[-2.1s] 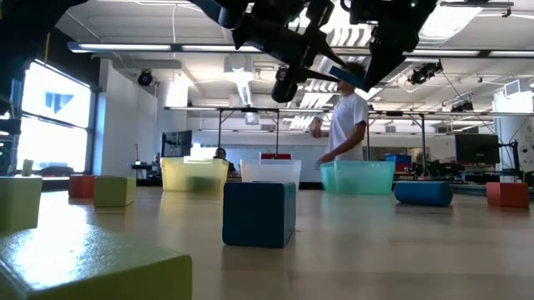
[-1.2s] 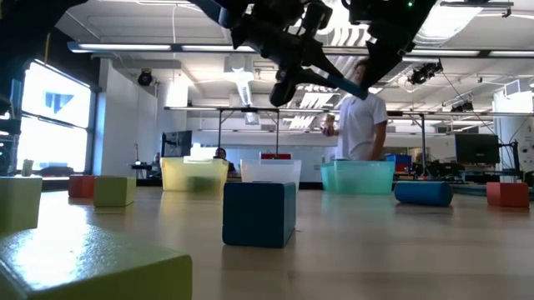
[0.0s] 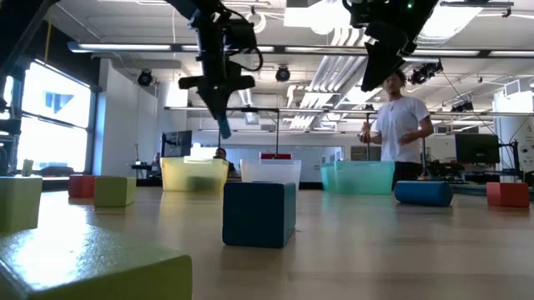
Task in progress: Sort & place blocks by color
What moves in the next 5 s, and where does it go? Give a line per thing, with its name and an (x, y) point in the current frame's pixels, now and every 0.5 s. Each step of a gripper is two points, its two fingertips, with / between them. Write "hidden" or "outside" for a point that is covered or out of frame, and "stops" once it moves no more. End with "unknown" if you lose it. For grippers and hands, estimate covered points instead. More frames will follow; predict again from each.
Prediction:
blue rectangular block: (223, 125) (214, 142) hidden hidden hidden hidden hidden hidden hidden hidden hidden
red cylinder: hidden hidden hidden hidden hidden hidden hidden (444, 193) (449, 193) (441, 183) (409, 161)
robot's left gripper: (215, 118)/(218, 118) (203, 136)/(206, 136) (202, 144)/(209, 145) (209, 143)/(217, 141) (227, 115)/(234, 112) (250, 98)/(255, 93) (269, 90)/(275, 83) stops
robot's right gripper: (362, 92)/(368, 91) (362, 94)/(368, 94) (362, 94)/(370, 97) (363, 92)/(373, 99) (397, 97)/(412, 105) (450, 127)/(471, 128) (435, 158)/(459, 159) (423, 185)/(446, 188) (433, 198)/(454, 201) (437, 200)/(450, 202) (418, 186)/(430, 188)

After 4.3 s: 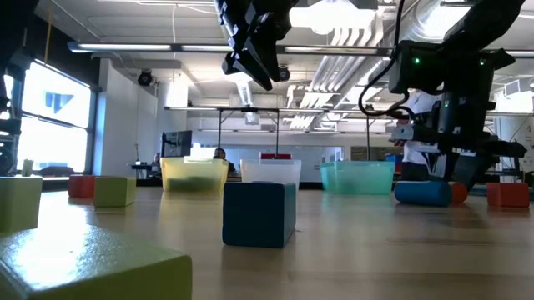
red cylinder: (454, 193) (422, 170) (390, 147) (368, 114) (353, 74) (338, 33) (337, 16) (337, 15) (336, 15) (329, 25) (298, 79)
robot's left gripper: (270, 89)/(277, 83) (271, 89)/(277, 83) (268, 92)/(275, 86) (259, 99)/(267, 94) (266, 98)/(278, 88) (309, 63)/(313, 46) (327, 35)/(329, 15) (330, 26)/(333, 5) (332, 19)/(333, 7) (331, 21)/(332, 12) (301, 73)/(304, 69)
robot's right gripper: (437, 200)/(451, 202) (432, 196)/(444, 198) (391, 162)/(400, 165) (349, 112)/(355, 118) (324, 61)/(328, 67) (329, 36)/(332, 43) (337, 19)/(338, 26) (337, 19)/(338, 26) (333, 16)/(335, 24) (333, 18)/(336, 27) (335, 21)/(342, 35)

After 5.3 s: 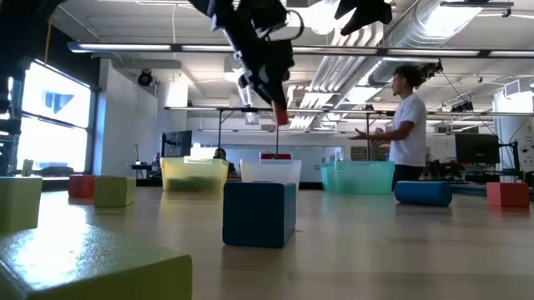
robot's left gripper: (277, 108)/(281, 108) (264, 135)/(269, 137) (266, 135)/(272, 135) (265, 134)/(274, 134) (264, 88)/(272, 85) (270, 34)/(276, 26) (271, 30)/(275, 21) (273, 25)/(278, 13) (273, 23)/(281, 8) (274, 18)/(281, 2) (274, 18)/(281, 1)
robot's right gripper: (335, 21)/(342, 35) (335, 21)/(342, 34) (335, 21)/(342, 34) (339, 23)/(346, 37) (380, 36)/(391, 50) outside/(421, 25) (498, 3)/(456, 41) outside/(520, 79) outside outside outside

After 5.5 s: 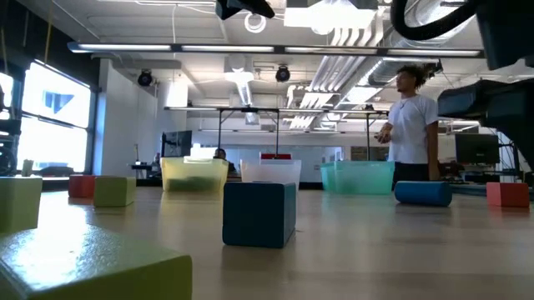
green rectangular block: hidden hidden hidden (472, 161) (393, 139) (359, 120) (353, 113) (358, 112) (354, 126) (351, 144) (352, 155)
robot's left gripper: (274, 18)/(281, 1) (274, 18)/(281, 1) (274, 18)/(281, 2) (272, 20)/(276, 5) (260, 30)/(263, 18) (249, 37)/(252, 27) (248, 40)/(252, 32) (243, 42)/(250, 38) (240, 45)/(248, 40) (239, 46)/(250, 39) (241, 45)/(251, 35)
robot's right gripper: outside outside outside (442, 176)/(441, 176) (372, 150)/(376, 148) (353, 131)/(357, 127) (351, 121)/(353, 117) (355, 122)/(355, 118) (360, 126)/(361, 123) (345, 151)/(348, 150) (349, 160)/(353, 159)

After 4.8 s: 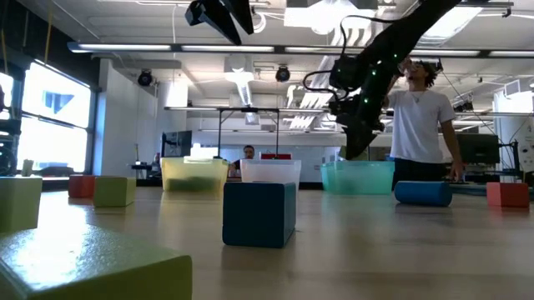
red rectangular block: (86, 186) (86, 186) (86, 186) (86, 186) (86, 186) (86, 186) (86, 186) (86, 186) (105, 180) (153, 165) (214, 141)
robot's left gripper: (240, 45)/(251, 37) (241, 44)/(252, 35) (217, 57)/(230, 52) (171, 66)/(187, 65) (166, 67)/(183, 66) (131, 109)/(149, 113) (91, 145)/(110, 154) (86, 168)/(104, 176) (89, 191)/(103, 195) (118, 189)/(120, 189) (217, 151)/(219, 150)
robot's right gripper: (349, 159)/(352, 158) (350, 160)/(356, 159) (350, 160)/(356, 159) (349, 160)/(355, 159) (351, 153)/(358, 152) (338, 131)/(345, 130) stops

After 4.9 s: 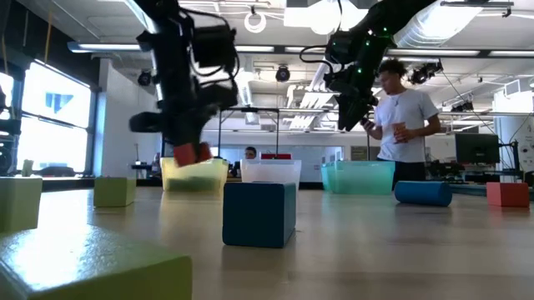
red rectangular block: (192, 153) (265, 110) (262, 109) (260, 123) (261, 148) hidden hidden hidden hidden hidden hidden
blue cylinder: (423, 193) (423, 193) (423, 193) (423, 193) (423, 193) (423, 193) (423, 193) (423, 193) (423, 193) (412, 189) (376, 170)
robot's left gripper: (193, 162)/(195, 162) (267, 117)/(269, 116) (268, 107)/(269, 105) (260, 130)/(261, 129) (259, 157)/(261, 156) (257, 157)/(264, 152) (262, 151)/(270, 143) (268, 115)/(275, 106) (269, 78)/(274, 67) stops
robot's right gripper: (340, 129)/(347, 130) (340, 129)/(347, 130) (336, 127)/(344, 129) (334, 126)/(342, 128) (334, 127)/(342, 128) (347, 130)/(356, 133) (365, 124)/(375, 128) (412, 144)/(419, 145) (414, 179)/(424, 177) (428, 206)/(435, 205) (380, 183)/(383, 183)

